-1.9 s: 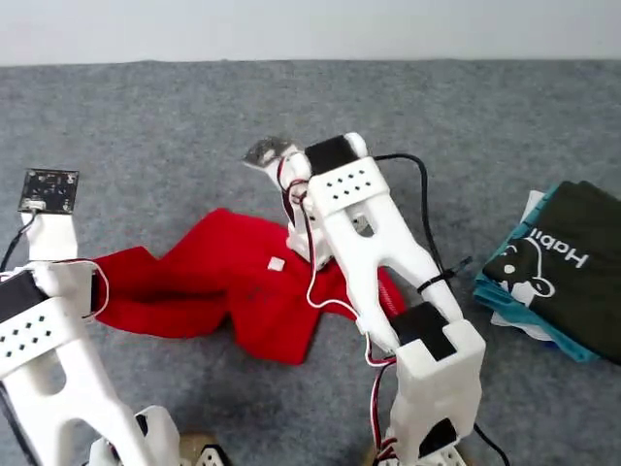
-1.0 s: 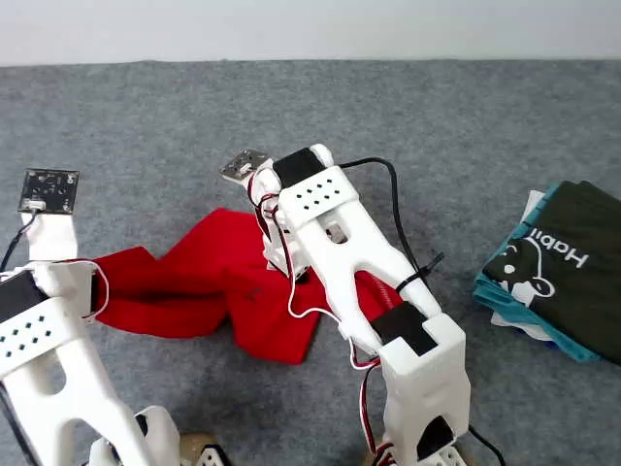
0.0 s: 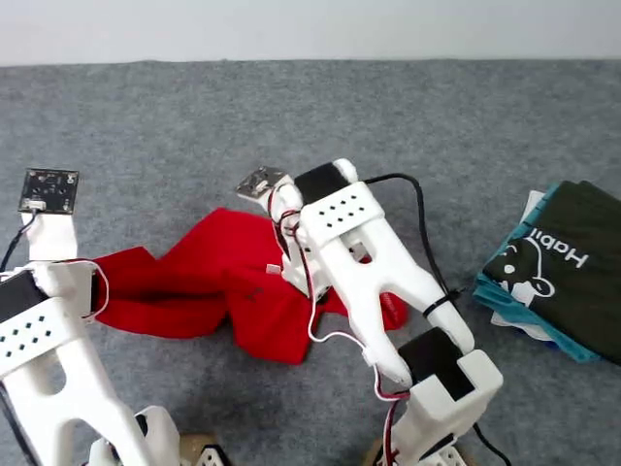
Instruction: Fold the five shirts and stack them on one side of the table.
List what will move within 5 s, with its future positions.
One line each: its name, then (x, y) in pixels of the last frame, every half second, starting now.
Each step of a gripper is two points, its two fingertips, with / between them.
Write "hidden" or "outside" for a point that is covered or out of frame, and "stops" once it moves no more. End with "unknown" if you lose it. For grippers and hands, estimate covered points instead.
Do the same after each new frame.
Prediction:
red shirt: (252, 284) (252, 284) (252, 284) (241, 276) (226, 231) (234, 171) (250, 184) (261, 230) (263, 247) (267, 232) (277, 199)
left gripper: (91, 294)/(97, 294) (91, 294)/(97, 294) (91, 294)/(97, 294) (73, 264)/(80, 264) (33, 160)/(41, 159) (12, 73)/(21, 70) outside (29, 25)/(41, 31) (108, 54)/(118, 60) (164, 52)/(172, 58) (169, 16)/(177, 22)
right gripper: (323, 302)/(351, 282) (328, 310)/(343, 298) (330, 311)/(338, 304) (341, 269)/(349, 262) (379, 180)/(388, 173) (456, 93)/(469, 85) (555, 83)/(572, 77) (508, 145)/(522, 139) (429, 159)/(438, 153) (409, 125)/(416, 120) (404, 70)/(410, 66)

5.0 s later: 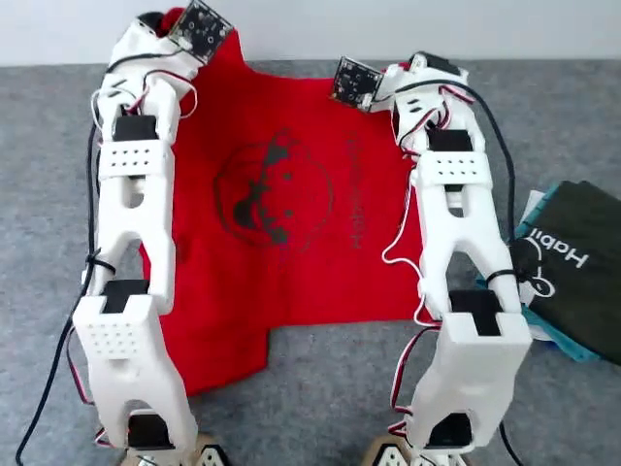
red shirt: (277, 199) (279, 225) (282, 251) (283, 270) (283, 276) (282, 277) (279, 278) stops
left gripper: (169, 16)/(177, 22) (179, 99)/(185, 104) (188, 181)/(194, 186) (188, 262)/(193, 266) (177, 313)/(183, 316) (172, 315)/(180, 320) (162, 307)/(176, 315) (152, 298)/(171, 310) (146, 290)/(167, 303) (147, 283)/(164, 295) (147, 283)/(164, 295)
right gripper: (404, 70)/(410, 66) (411, 137)/(418, 133) (419, 204)/(425, 200) (426, 256)/(433, 252) (429, 282)/(436, 278) (422, 287)/(433, 283) (410, 272)/(430, 268) (398, 257)/(427, 252) (392, 244)/(425, 239) (395, 235)/(425, 231) (408, 233)/(424, 230)

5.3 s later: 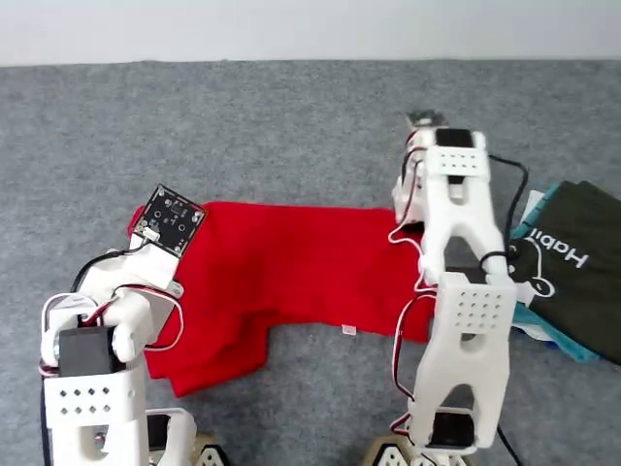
left gripper: (147, 283)/(164, 295) (147, 283)/(164, 295) (122, 294)/(139, 303) (58, 320)/(76, 324) (21, 332)/(39, 334) stops
right gripper: (415, 231)/(423, 229) (413, 221)/(429, 218) (397, 219)/(417, 212) (357, 226)/(378, 217) (246, 289)/(264, 273) (225, 340)/(243, 322) (254, 340)/(270, 322) (235, 340)/(250, 322) (249, 356)/(264, 337) (217, 376)/(231, 353) (210, 400)/(220, 378)

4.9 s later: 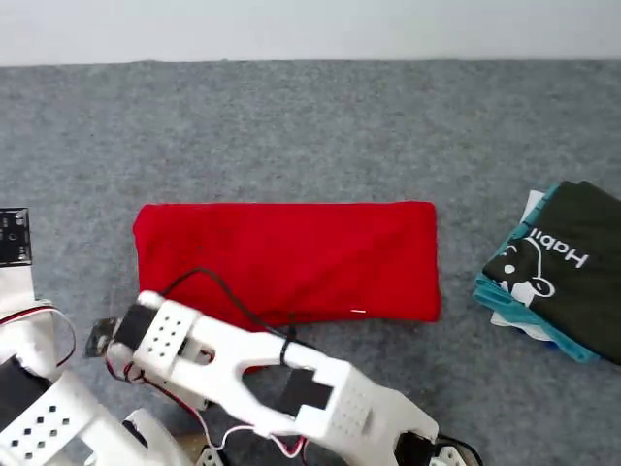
red shirt: (277, 275) (277, 275) (280, 269) (284, 264) stops
right gripper: (210, 403)/(221, 377) (209, 380)/(216, 368) (202, 328)/(208, 320) (216, 286)/(223, 277) (246, 260)/(256, 250) (210, 264)/(221, 252) (199, 282)/(209, 271) (180, 307)/(189, 295) (219, 286)/(228, 274) (267, 284)/(278, 274) (323, 275)/(337, 268)

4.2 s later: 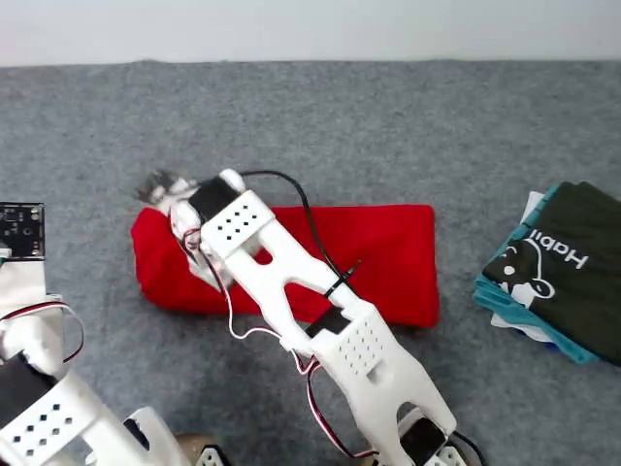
red shirt: (286, 261) (286, 261) (286, 261) (286, 261) (286, 261) (286, 261) (286, 263) (264, 264) (241, 259) (220, 252) (208, 249)
right gripper: (233, 288)/(243, 277) (289, 280)/(301, 272) (346, 272)/(360, 266) (403, 264)/(419, 261) (404, 269)/(428, 267) (413, 273)/(435, 271) (421, 272)/(430, 270) (350, 266)/(357, 261) (277, 255)/(284, 250) (208, 244)/(214, 238) (162, 242)/(171, 232)

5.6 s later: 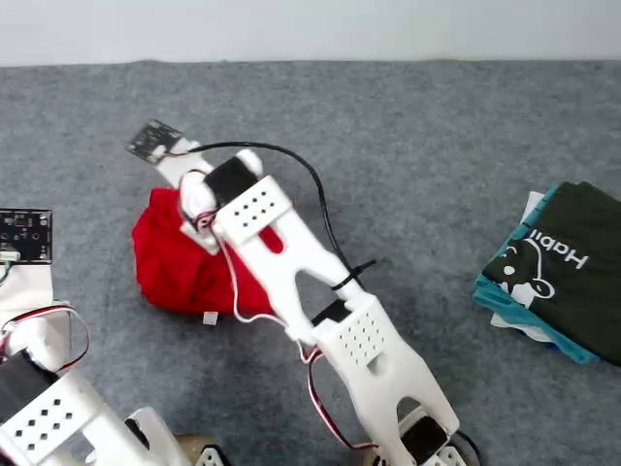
red shirt: (211, 253) (211, 253) (211, 253) (211, 253) (211, 253) (213, 257) (213, 257) (212, 256) (212, 257) (262, 260) (327, 249)
right gripper: (212, 248)/(223, 236) (169, 289)/(179, 278) (199, 249)/(211, 237) (200, 290)/(211, 279) (249, 283)/(265, 268) (257, 293)/(278, 276) (253, 294)/(281, 276) (244, 294)/(275, 276) (252, 292)/(267, 282) (319, 265)/(326, 256) (391, 238)/(395, 229)

